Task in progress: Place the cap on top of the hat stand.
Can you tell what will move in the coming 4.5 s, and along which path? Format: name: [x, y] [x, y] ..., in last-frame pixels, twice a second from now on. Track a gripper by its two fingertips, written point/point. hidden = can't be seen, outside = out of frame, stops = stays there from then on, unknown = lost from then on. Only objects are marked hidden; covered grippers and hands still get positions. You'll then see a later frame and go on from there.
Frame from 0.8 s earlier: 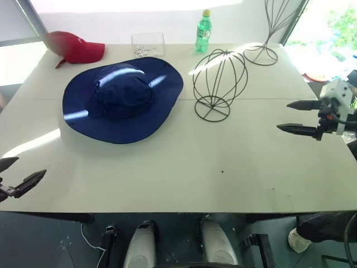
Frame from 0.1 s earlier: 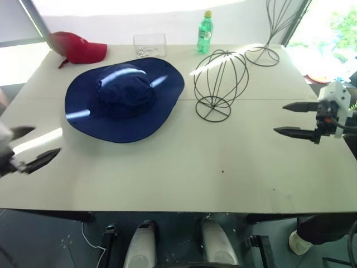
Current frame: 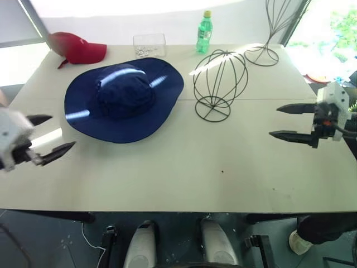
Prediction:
navy wide-brimmed hat: [124, 99] [124, 99] [131, 98] [165, 78] [199, 57] [230, 56] [228, 79] [228, 84] [230, 86] [231, 90]
left gripper: [53, 117]/[76, 142] [113, 128]/[114, 154] [128, 116]/[126, 140] [159, 91]/[158, 108] [191, 67]/[190, 76] [205, 65]/[204, 67] [196, 95]/[195, 98] [198, 100]/[197, 102] [198, 103]/[197, 106] [198, 105]/[194, 117]
right gripper: [276, 109]/[268, 133] [257, 128]/[248, 157] [257, 123]/[245, 151] [289, 110]/[269, 139] [321, 98]/[292, 128] [346, 94]/[317, 119] [348, 104]/[319, 127] [350, 109]/[321, 131] [348, 107]/[319, 129] [347, 104]/[317, 127]

